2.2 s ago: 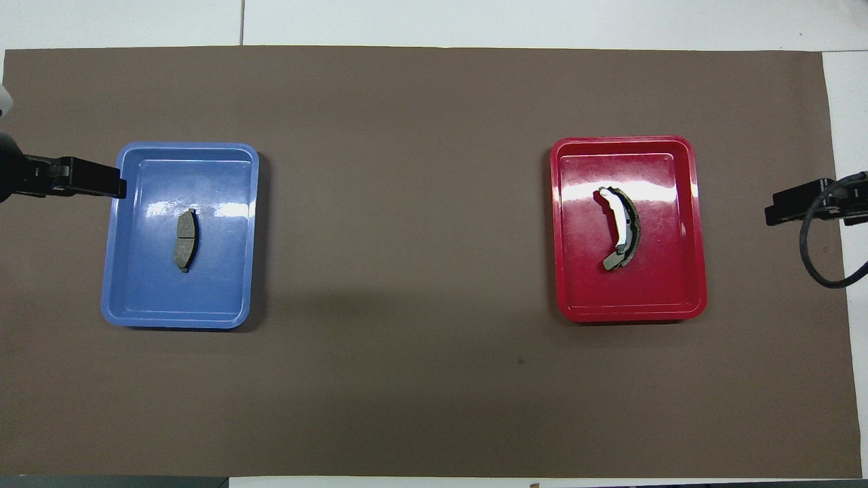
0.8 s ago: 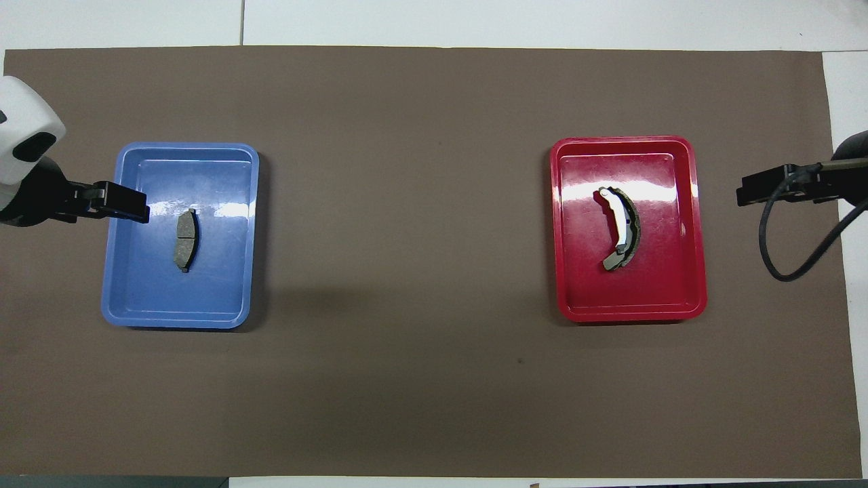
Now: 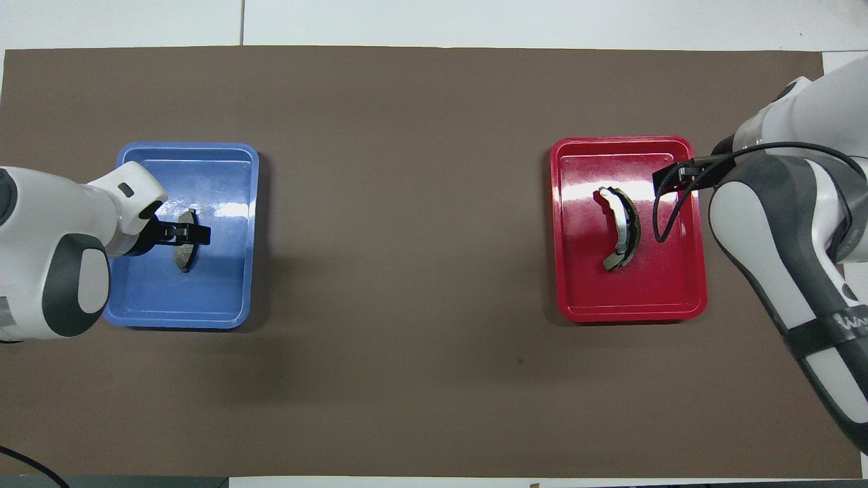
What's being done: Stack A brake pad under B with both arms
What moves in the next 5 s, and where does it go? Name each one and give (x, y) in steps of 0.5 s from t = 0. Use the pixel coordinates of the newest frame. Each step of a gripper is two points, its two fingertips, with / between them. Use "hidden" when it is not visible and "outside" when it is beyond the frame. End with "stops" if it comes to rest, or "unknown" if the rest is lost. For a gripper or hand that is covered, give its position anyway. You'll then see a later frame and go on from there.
small dark grey brake pad: (186, 240) (186, 240) (186, 240) (186, 240) (184, 234) (185, 197) (280, 185) (382, 210) hidden hidden hidden
curved silver and olive brake shoe: (621, 228) (621, 228) (621, 228) (621, 228) (621, 228) (621, 228) (622, 227) (627, 220) (641, 214) (652, 211) (652, 211)
robot's left gripper: (201, 236)/(151, 236) (203, 241)/(155, 240) (204, 245)/(160, 244) (195, 246)/(174, 245) (193, 244)/(173, 243) (188, 199)/(165, 199) (293, 189)/(266, 190) (397, 213)/(372, 215) (443, 242)/(423, 243) (456, 249)/(436, 250) (471, 254)/(451, 256)
robot's right gripper: (715, 186)/(659, 189) (670, 204)/(620, 205) (656, 215)/(609, 216) (650, 221)/(607, 223) (645, 225)/(608, 226) (643, 226)/(609, 228) (635, 227)/(615, 228) (639, 220)/(618, 221) (655, 211)/(633, 214) (667, 208)/(644, 212) (667, 208)/(644, 212)

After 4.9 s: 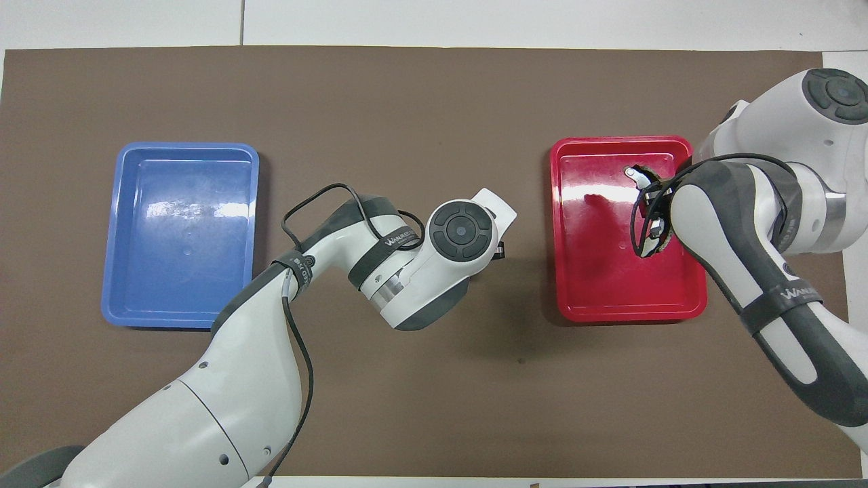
curved silver and olive brake shoe: (652, 211) (652, 211) (656, 209) (657, 200) (609, 199) (526, 206) (472, 218) (456, 217) (452, 226) (452, 231) (451, 238)
robot's left gripper: (471, 254)/(451, 256) (470, 253)/(450, 255) (466, 246)/(445, 248) (460, 218)/(428, 223) (405, 187)/(351, 194) (267, 166)/(199, 168) (115, 194)/(31, 198) (104, 215)/(25, 220) (111, 216)/(33, 220) stops
robot's right gripper: (667, 208)/(644, 212) (668, 208)/(645, 211) (670, 206)/(647, 210) (678, 197)/(654, 201) (629, 197)/(605, 201) (545, 205)/(520, 208) (486, 212)/(464, 217) (473, 211)/(452, 216) (471, 219)/(450, 224) (471, 224)/(451, 229) (471, 230)/(452, 236)

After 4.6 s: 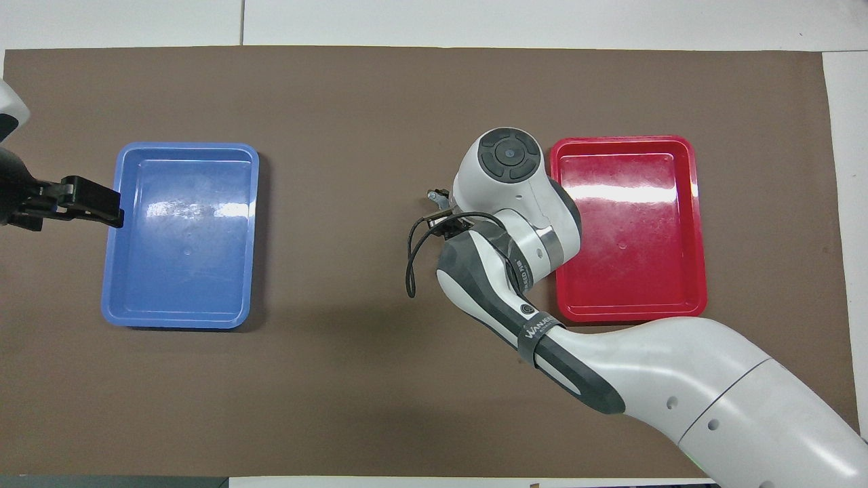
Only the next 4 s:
robot's right gripper: (471, 224)/(451, 230) (471, 233)/(451, 239) (471, 233)/(451, 239) (486, 216)/(440, 231) (599, 195)/(543, 207) (755, 215)/(687, 216) (860, 246)/(785, 240) (867, 246)/(791, 245) (867, 249)/(791, 248)

